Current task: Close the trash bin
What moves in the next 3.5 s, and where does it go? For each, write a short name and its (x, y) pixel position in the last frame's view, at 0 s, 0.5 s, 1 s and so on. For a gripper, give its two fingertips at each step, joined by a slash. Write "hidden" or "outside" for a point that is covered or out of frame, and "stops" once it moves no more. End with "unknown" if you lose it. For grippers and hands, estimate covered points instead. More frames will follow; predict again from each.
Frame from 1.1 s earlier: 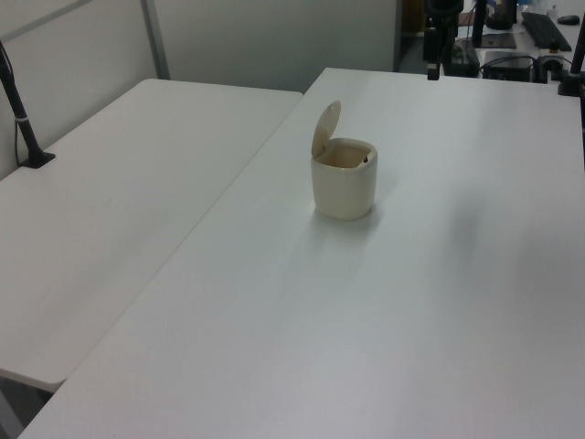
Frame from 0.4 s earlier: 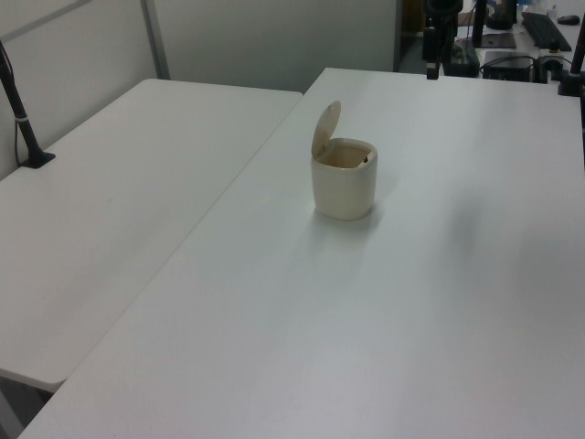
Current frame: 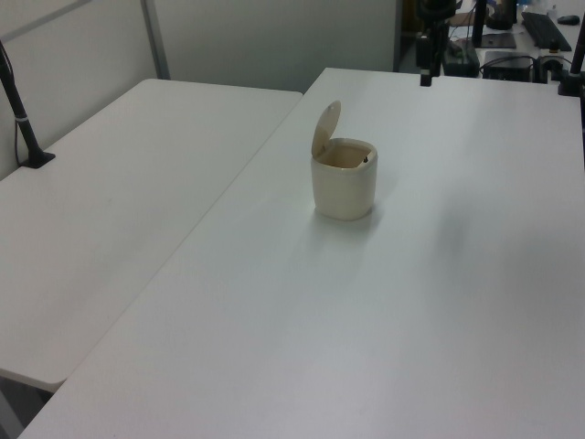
cream trash bin lid: (326, 128) (326, 128) (326, 128) (326, 128) (341, 148) (344, 153) stops
gripper: (434, 76)/(426, 86) (379, 66)/(378, 68) (330, 69)/(330, 69) (316, 103)/(316, 103) (351, 141)/(351, 141) (354, 156)/(354, 156) (356, 150)/(356, 151) (401, 108)/(397, 114)

